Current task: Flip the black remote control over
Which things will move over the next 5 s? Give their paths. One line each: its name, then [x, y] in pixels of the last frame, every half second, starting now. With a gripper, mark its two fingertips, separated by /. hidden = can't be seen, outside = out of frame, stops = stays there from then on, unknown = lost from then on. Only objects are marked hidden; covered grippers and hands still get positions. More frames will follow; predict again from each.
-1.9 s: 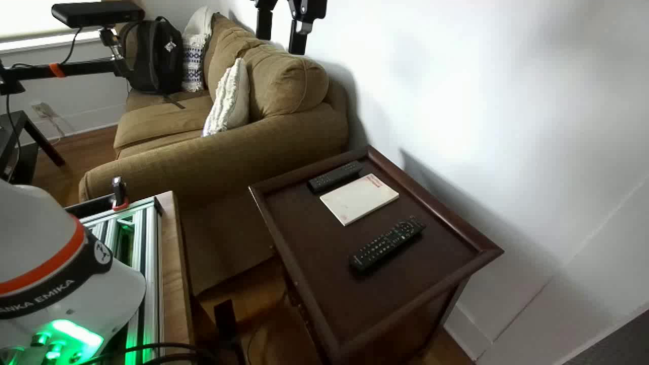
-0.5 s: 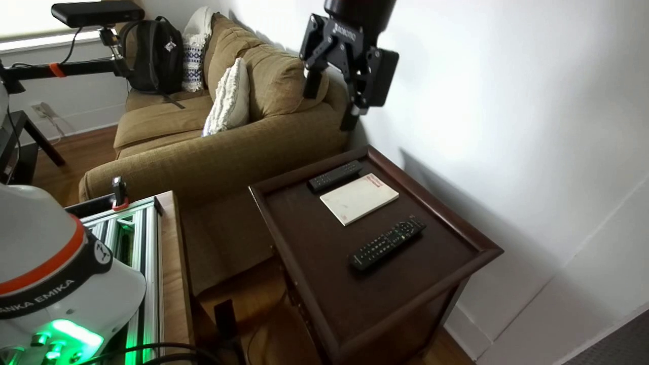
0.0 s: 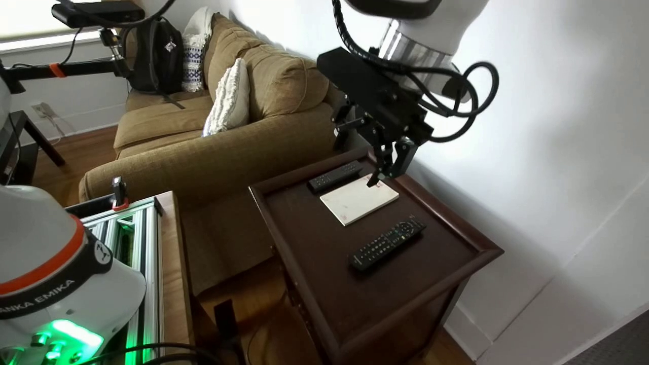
gripper: [371, 185]/[338, 153] [371, 189]/[339, 157] [382, 210]/[350, 178] [398, 239]/[368, 209] [402, 248]/[375, 219] [399, 255]/[373, 225] [401, 258]/[377, 228] [401, 252]/[384, 229] [394, 244]/[386, 231] [394, 240]/[386, 229] [401, 236]/[391, 226]

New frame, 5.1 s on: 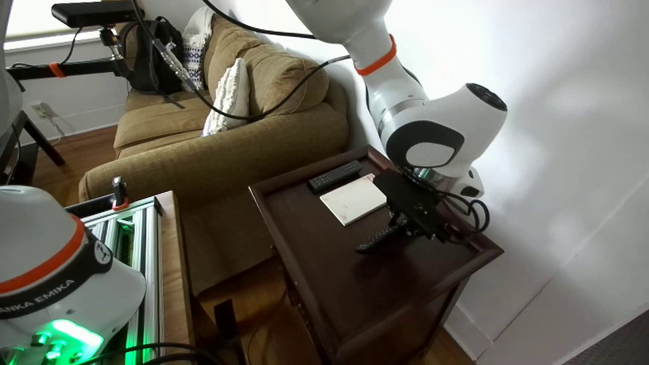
large black remote control: [391, 232] [397, 243] [395, 242] [393, 241] [390, 239] [387, 239] [387, 233] [391, 240] [399, 242] [405, 244] [408, 249]
gripper: [402, 236]/[392, 226] [412, 240]/[401, 233] [416, 239]/[405, 234] [409, 236]/[399, 232] [404, 231]/[394, 226] [400, 232]/[386, 225] [398, 231]/[388, 226] [404, 238]/[393, 234] [406, 243]/[395, 241] [421, 241]/[409, 241] [421, 242]/[410, 242]

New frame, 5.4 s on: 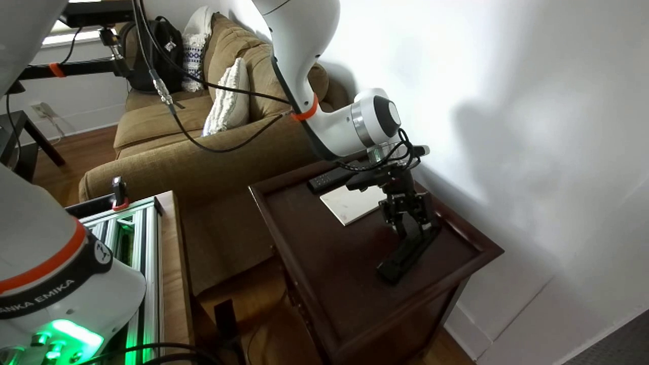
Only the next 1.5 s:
gripper: [427, 239]/[406, 238] [431, 228]/[402, 222] [432, 224]/[400, 210] [433, 222]/[401, 202]

